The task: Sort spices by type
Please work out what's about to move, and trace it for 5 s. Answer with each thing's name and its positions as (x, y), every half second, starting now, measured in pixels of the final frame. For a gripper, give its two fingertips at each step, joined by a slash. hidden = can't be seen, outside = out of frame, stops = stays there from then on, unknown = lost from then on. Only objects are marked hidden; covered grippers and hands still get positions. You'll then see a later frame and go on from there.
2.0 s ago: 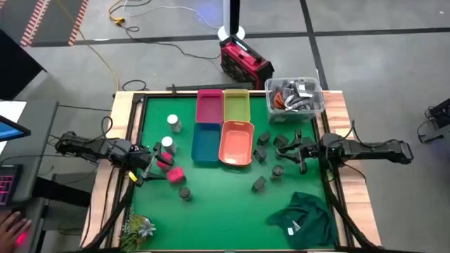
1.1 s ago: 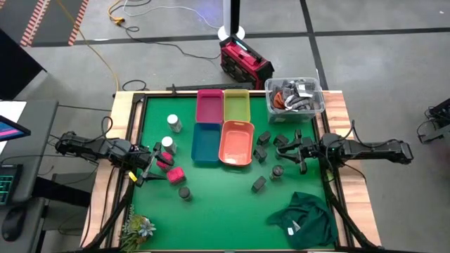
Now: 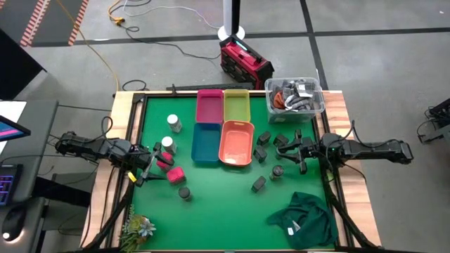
black-capped spice jar: (281, 151) (281, 151) (281, 151) (281, 151) (281, 151) (281, 151) (281, 151) hidden hidden (260, 142) (245, 139)
robot's left gripper: (173, 167)/(167, 180) (173, 166)/(167, 179) (173, 164)/(168, 177) (173, 164)/(168, 176) (173, 142)/(174, 154) (170, 130)/(172, 142) (174, 125)/(178, 138) stops
robot's right gripper: (279, 156)/(278, 149) (279, 156)/(278, 149) (279, 154)/(278, 147) (280, 149)/(279, 144) (283, 140)/(283, 136) (277, 144)/(280, 134) (282, 153)/(286, 139) (279, 160)/(282, 147) (279, 158)/(281, 148) (261, 143)/(262, 131) (245, 147)/(246, 136)

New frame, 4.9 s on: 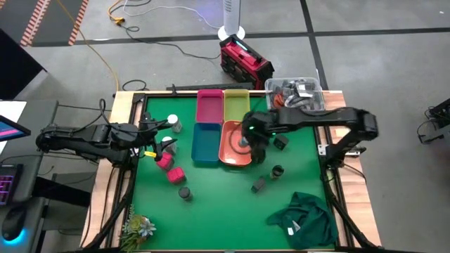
black-capped spice jar: (245, 139) hidden hidden (243, 151) stops
black-capped spice jar: (276, 173) (276, 173) (276, 173) (276, 173) (276, 173) hidden hidden hidden (259, 155) hidden hidden
robot's right gripper: (247, 146)/(248, 135) (244, 152)/(243, 141) (244, 157)/(241, 144) (254, 151)/(255, 136) (274, 170)/(277, 155) (274, 175)/(277, 159) (275, 178)/(278, 163) (274, 178)/(277, 166) (273, 161)/(274, 150) (251, 131)/(254, 119) (240, 139)/(241, 129)

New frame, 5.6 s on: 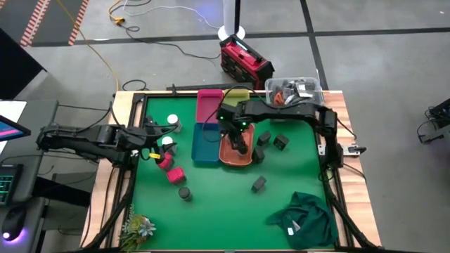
white-capped spice jar: (174, 124) (174, 124) (174, 124) (174, 124) (174, 124) (176, 121) (185, 105) (205, 106) (208, 110) stops
robot's left gripper: (173, 131)/(177, 143) (171, 123)/(177, 135) (170, 117)/(177, 127) (172, 113)/(179, 121) (173, 118)/(179, 126) (175, 119)/(180, 125) (184, 100)/(189, 107) (204, 101)/(208, 108) (210, 104)/(213, 111) (209, 104)/(213, 112) (200, 104)/(204, 114)
robot's right gripper: (231, 143)/(230, 131) (230, 134)/(229, 122) (242, 126)/(244, 113) (248, 137)/(249, 124) (249, 139)/(252, 126) (250, 141)/(253, 128) (249, 140)/(252, 127) (247, 135)/(251, 123) (245, 137)/(249, 124) stops

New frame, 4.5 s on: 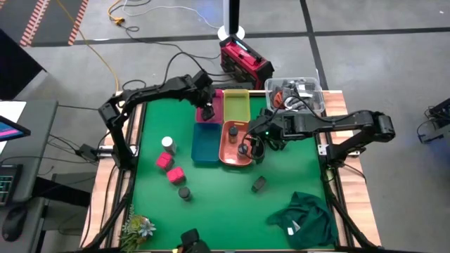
white-capped spice jar: (169, 145) (169, 145) (169, 145) (169, 145) (169, 145) (169, 145) (173, 138) (185, 119) (198, 99) (205, 91) (206, 98)
robot's left gripper: (209, 104)/(213, 112) (200, 104)/(204, 114) (170, 129)/(176, 139) (169, 132)/(175, 142) (166, 138)/(173, 146) (166, 141)/(172, 148) (172, 131)/(177, 137) (181, 109)/(187, 115) (191, 86)/(197, 92) (206, 86)/(210, 93) (205, 96)/(210, 102)

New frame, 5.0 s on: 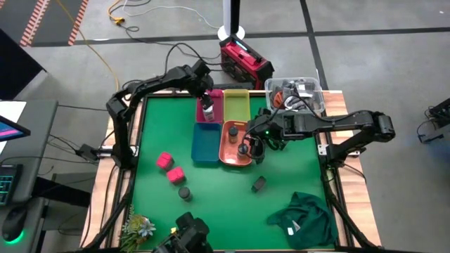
red-lidded spice container: (165, 162) (165, 162) (165, 162) (165, 162) (165, 162) (165, 162) (165, 162) (165, 162) (167, 161) (174, 145) (192, 125)
robot's left gripper: (205, 96)/(210, 102) (205, 96)/(211, 104) (206, 92)/(210, 103) (176, 135)/(180, 146) (159, 143)/(167, 151) (161, 151)/(170, 159) (162, 155)/(170, 164) (159, 156)/(167, 165) (160, 158)/(167, 166) (168, 144)/(173, 151) (187, 124)/(191, 131)

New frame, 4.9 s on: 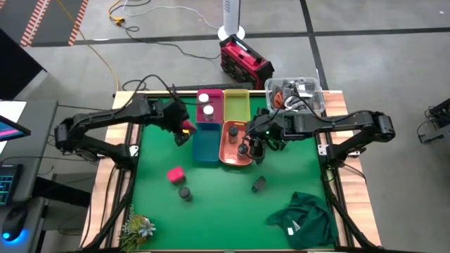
red-lidded spice container: (188, 128) (207, 111) (227, 100) (233, 95) (234, 96) (231, 100) (231, 100) (233, 100) (235, 104) stops
robot's left gripper: (183, 126)/(187, 133) (204, 110)/(207, 117) (226, 97)/(229, 105) (231, 92)/(233, 99) (233, 93)/(234, 101) (232, 96)/(233, 105) (232, 95)/(234, 104) (234, 94)/(236, 103) (234, 94)/(236, 104) (231, 82)/(234, 95) (208, 125)/(207, 138)
robot's right gripper: (242, 139)/(245, 126) (242, 140)/(245, 126) (251, 147)/(253, 134) (258, 145)/(262, 132) stops

